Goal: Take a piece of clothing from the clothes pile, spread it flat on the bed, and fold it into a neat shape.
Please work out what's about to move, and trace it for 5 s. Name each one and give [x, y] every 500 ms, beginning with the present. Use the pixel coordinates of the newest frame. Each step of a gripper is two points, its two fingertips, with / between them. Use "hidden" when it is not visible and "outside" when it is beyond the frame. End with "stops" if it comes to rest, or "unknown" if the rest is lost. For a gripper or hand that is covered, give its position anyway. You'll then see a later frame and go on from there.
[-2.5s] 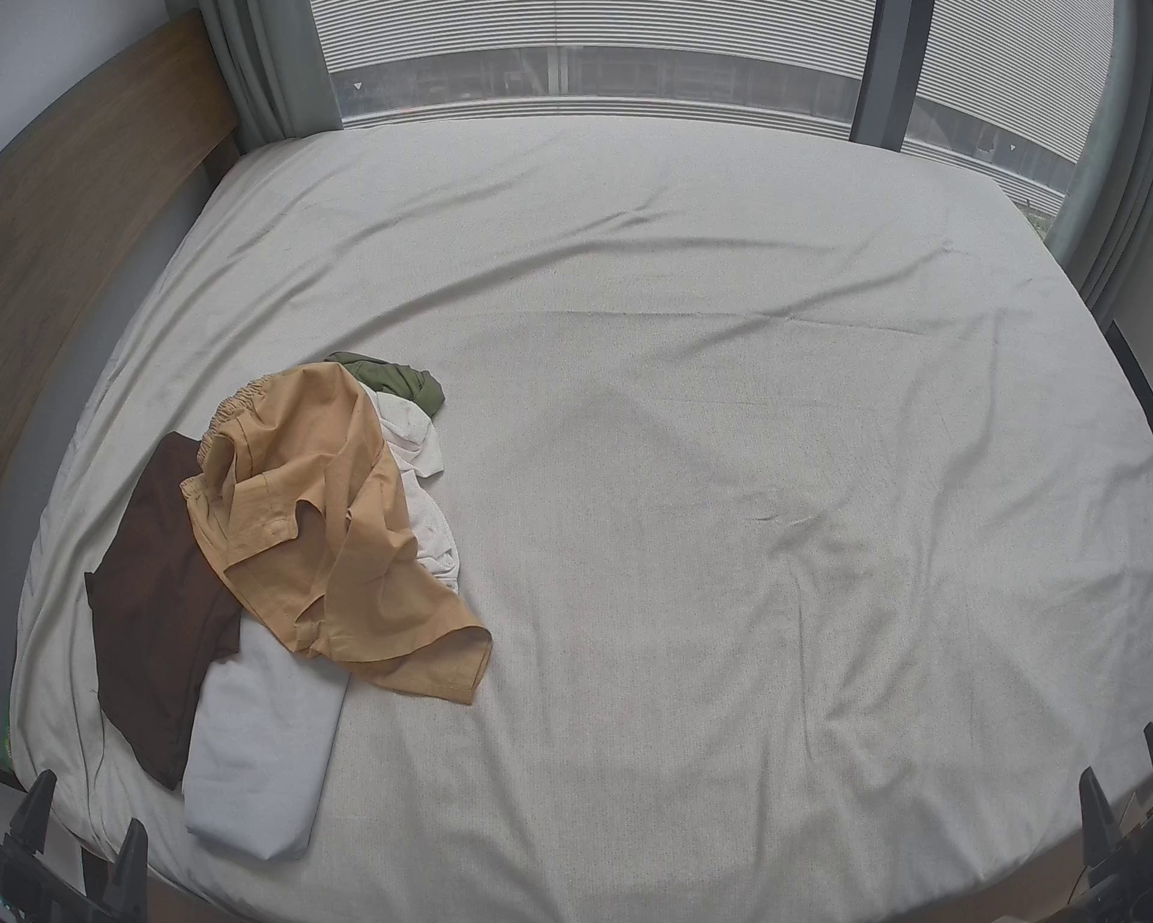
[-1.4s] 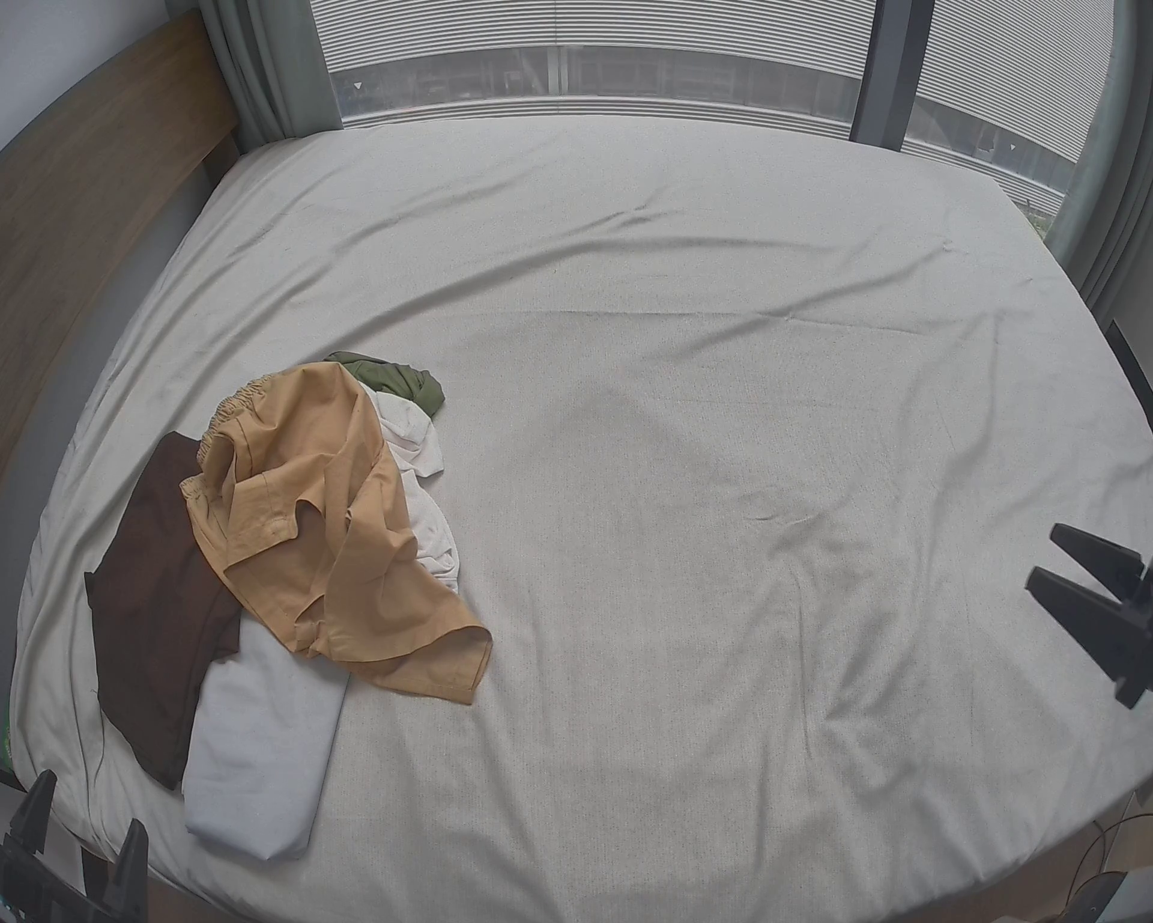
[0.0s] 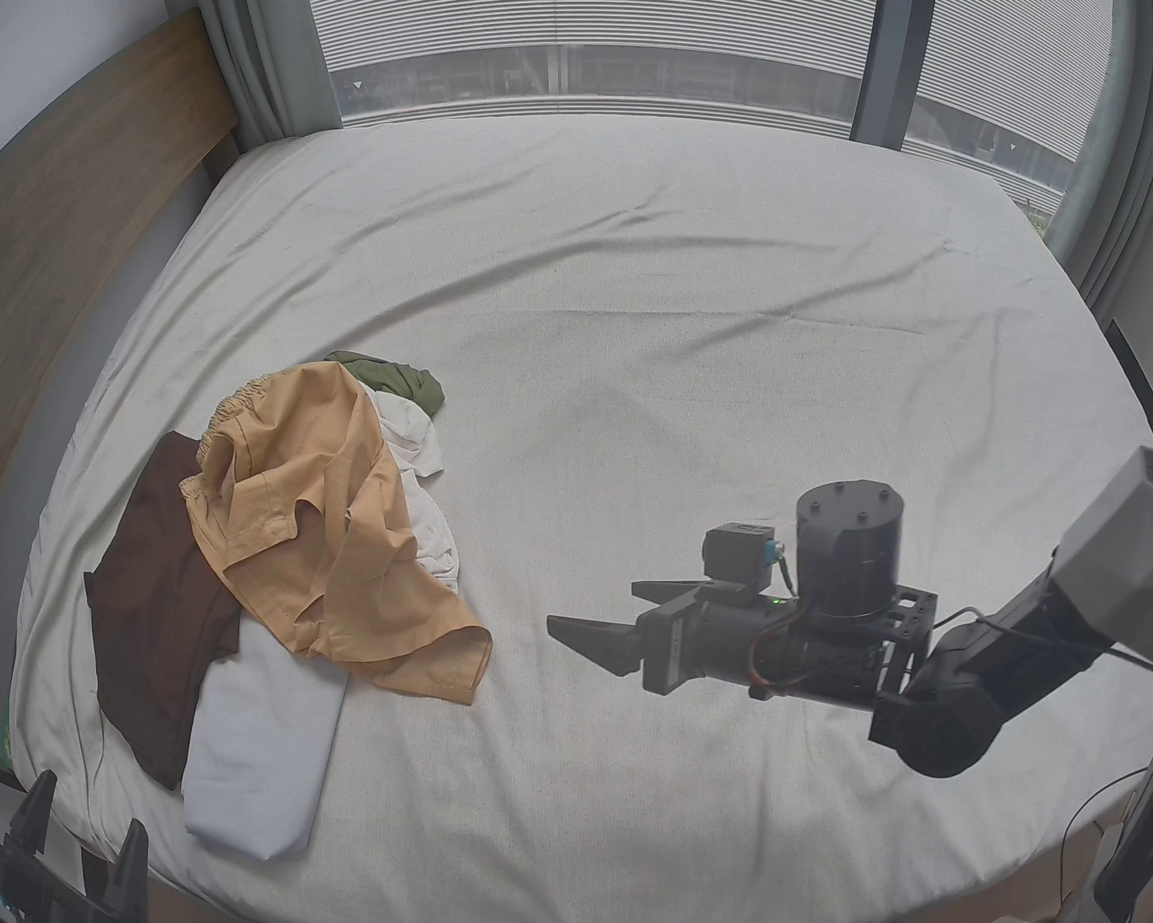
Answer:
tan shorts: [328, 532] [328, 532] [328, 532] [328, 532] [328, 532] [337, 544] [371, 547] [418, 580] [467, 619] [508, 650] [550, 672]
robot's right gripper: [543, 616]/[628, 583] [474, 658]/[558, 626] [441, 689]/[522, 657] [407, 690]/[487, 662] [444, 674]/[449, 673] [485, 707]/[490, 706] [560, 710]/[565, 709] [652, 731]/[657, 730] [706, 785]/[711, 783] [746, 819]/[751, 816] [811, 816]/[815, 814]

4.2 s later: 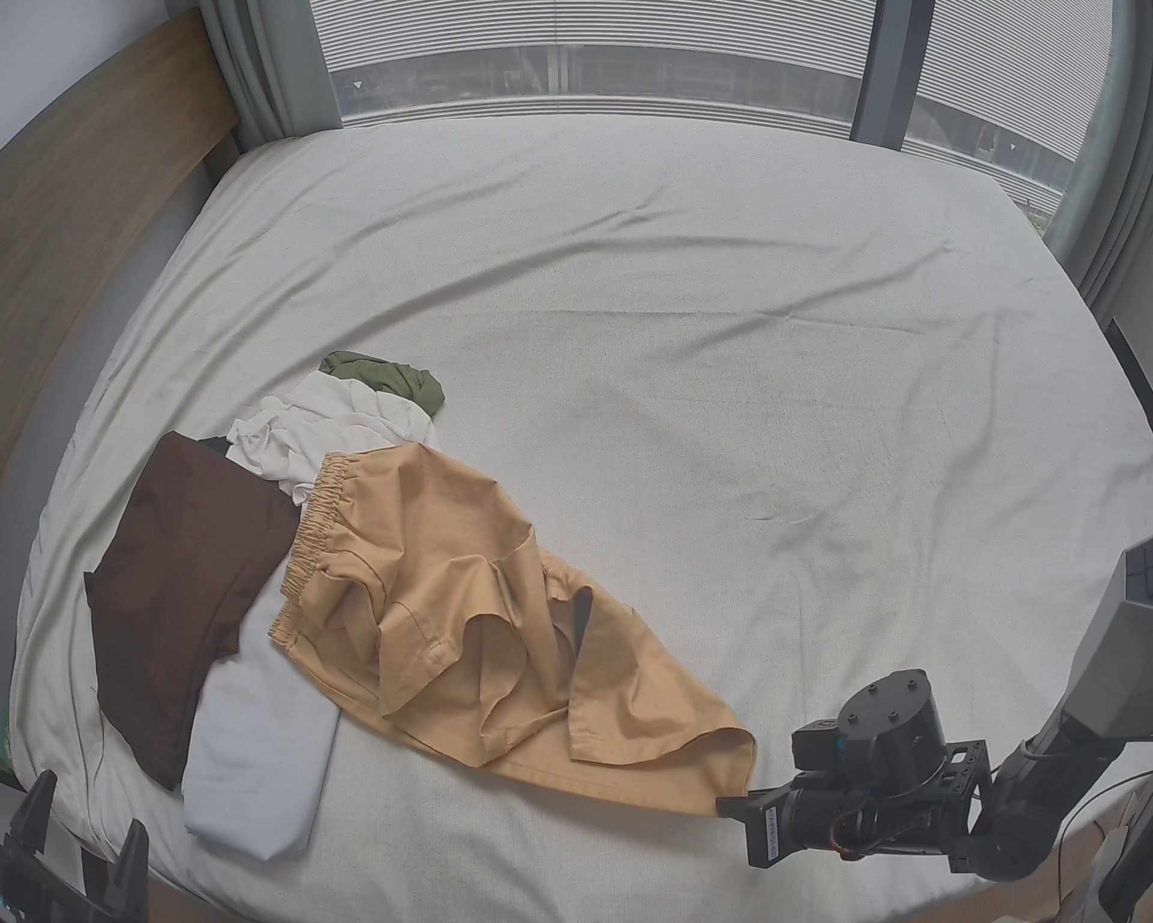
tan shorts: [486, 635] [522, 660] [570, 680] [608, 693] [624, 700] stops
robot's right gripper: [721, 798]/[725, 796] [768, 824]/[773, 821] [837, 799]/[841, 797] [884, 792]/[889, 790] [898, 780]/[903, 779] [871, 780]/[924, 767] [859, 718]/[929, 698] [750, 713]/[827, 678] [651, 724]/[734, 683] [595, 740]/[678, 700] [568, 736]/[651, 698]

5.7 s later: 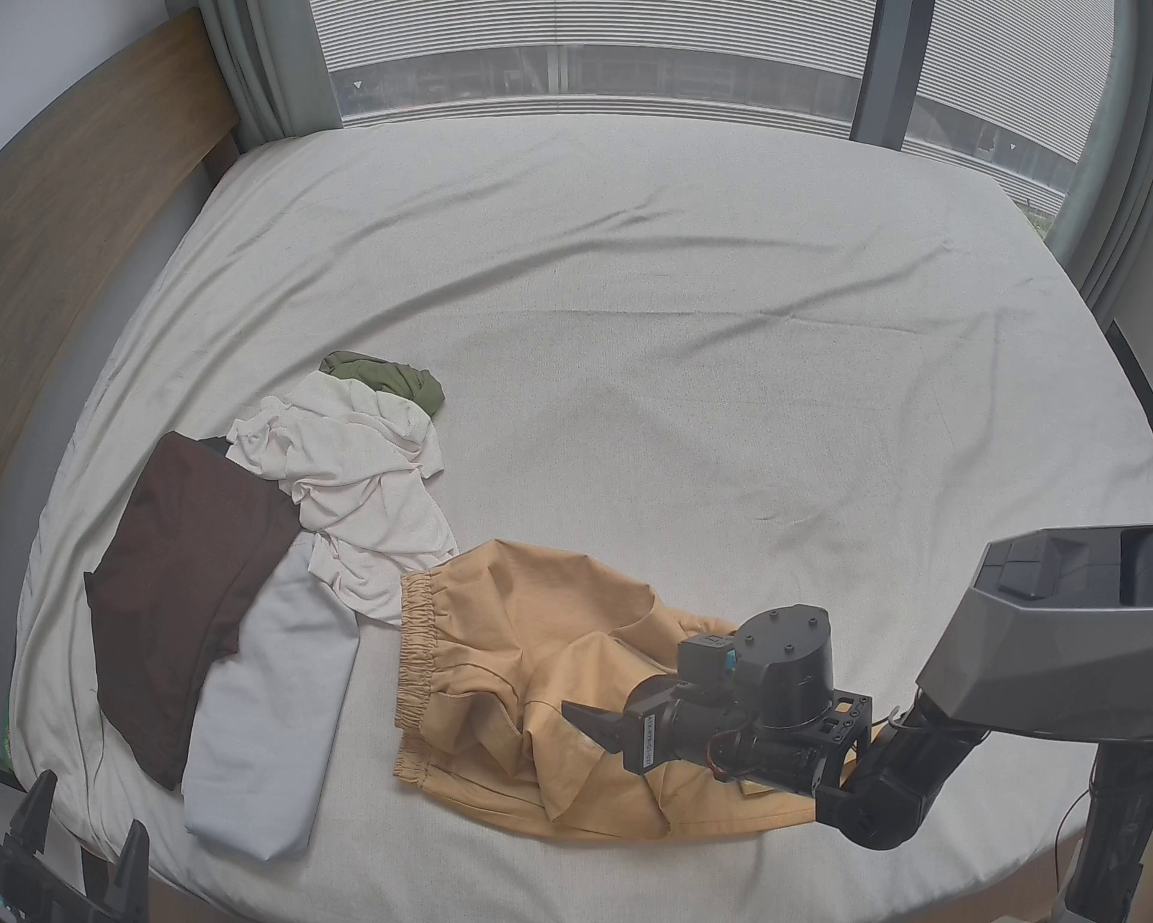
robot's right gripper: [571, 695]/[626, 674] [636, 635]/[639, 634] [651, 604]/[654, 604] [629, 616]/[640, 613] [559, 671]/[635, 646] [552, 711]/[628, 682] [519, 705]/[595, 682] [505, 711]/[582, 689] [550, 693]/[554, 692] [567, 676]/[571, 675] [606, 621]/[609, 620]

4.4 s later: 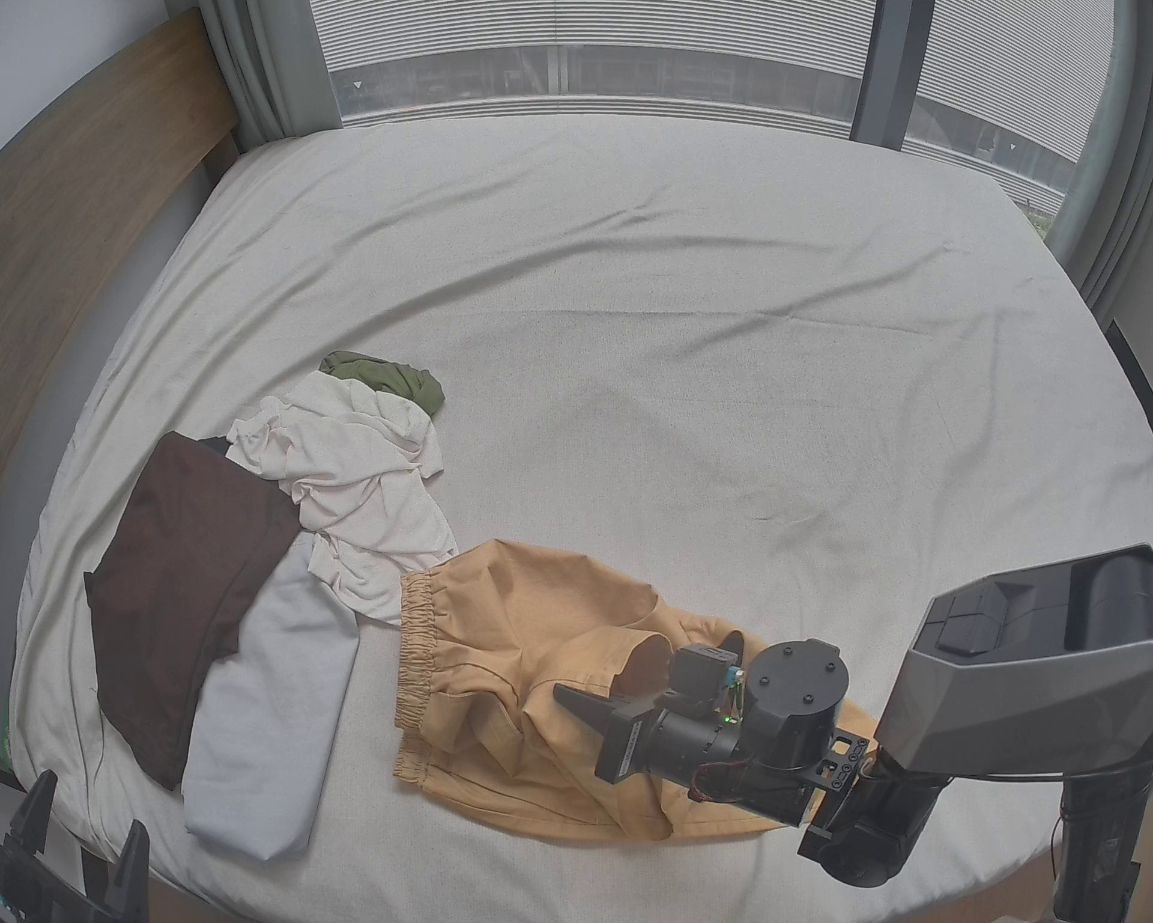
tan shorts: [620, 703] [622, 701] [623, 700] [628, 694] [636, 685] [645, 678] [651, 675] stops
robot's left gripper: [53, 772]/[136, 822] [53, 772]/[136, 822] [53, 772]/[136, 822] [55, 772]/[138, 824] [55, 772]/[139, 824] [55, 770]/[143, 828] [56, 770]/[144, 829] [55, 769]/[143, 829] outside [2, 477]/[14, 511] [186, 498]/[257, 538]
robot's right gripper: [559, 681]/[562, 680] [601, 631]/[604, 630] [648, 607]/[651, 605] [726, 542]/[729, 542] [782, 502]/[784, 501] [824, 472]/[826, 472] [835, 465]/[837, 465] [840, 466]/[842, 466] [845, 467]/[847, 467] [844, 476]/[846, 476] [853, 496]/[854, 496]

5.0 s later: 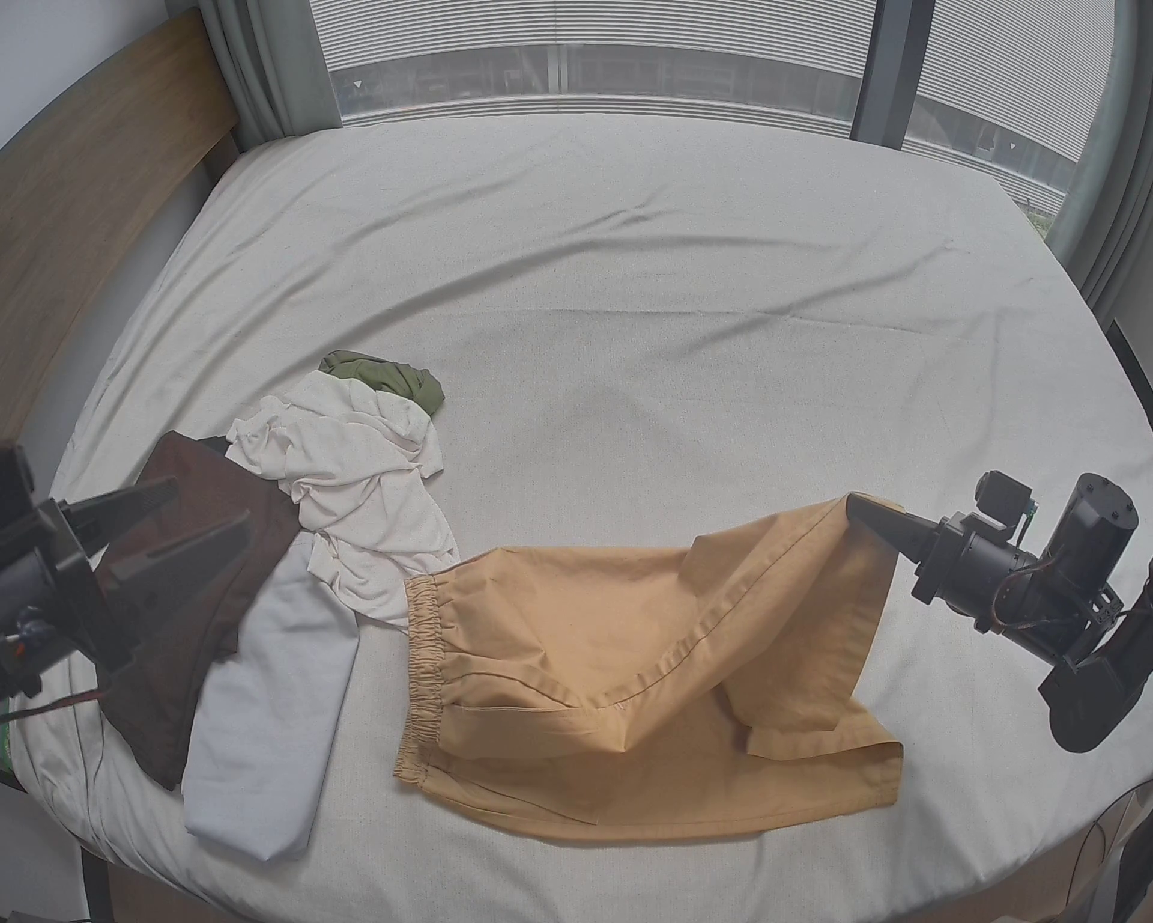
robot's left gripper: [186, 498]/[257, 538] [268, 595]/[340, 629] [320, 668]/[387, 693] [356, 670]/[421, 691] [390, 689]/[454, 705] [418, 685]/[482, 702] [452, 680]/[513, 689] [472, 702]/[536, 712] [500, 695]/[503, 695] [495, 650]/[499, 651] [471, 580]/[474, 580]

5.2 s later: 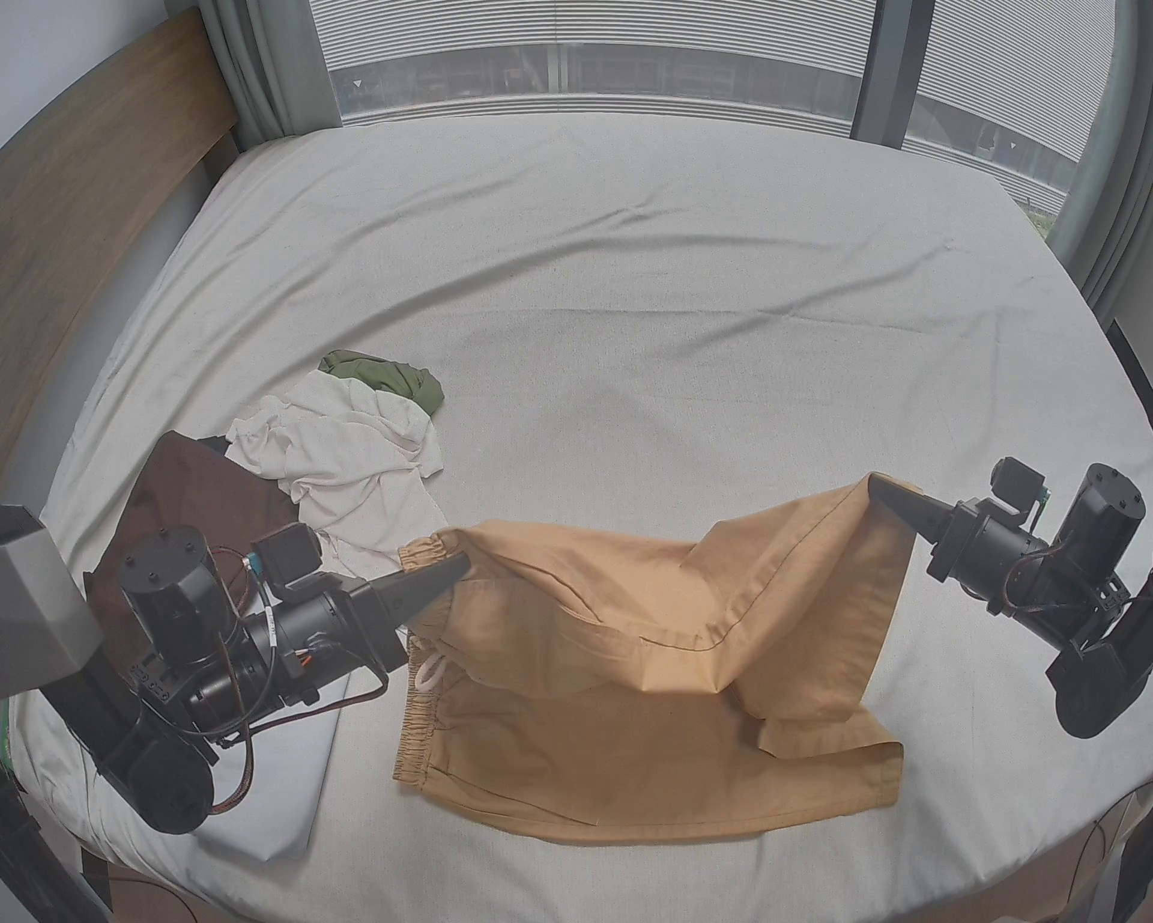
tan shorts: [658, 667] [658, 651] [658, 634] [663, 608] [667, 592] [667, 588] [667, 583] [667, 579] [662, 570] [661, 572] [658, 579]
robot's left gripper: [458, 555]/[462, 555] [434, 509]/[438, 509] [416, 481]/[419, 481] [397, 458]/[399, 457] [394, 456]/[396, 455] [388, 450]/[391, 449] [376, 443]/[378, 442] [396, 436]/[398, 435] [403, 414]/[406, 413] [422, 408]/[425, 407] [430, 411]/[433, 409]
robot's right gripper: [877, 473]/[878, 473] [905, 441]/[906, 441] [929, 414]/[930, 414] [958, 389]/[959, 389] [971, 375]/[972, 376] [972, 373]/[973, 374] [980, 361]/[981, 361] [961, 364]/[962, 364] [941, 339]/[942, 340] [913, 345]/[914, 346] [898, 356]/[899, 357]

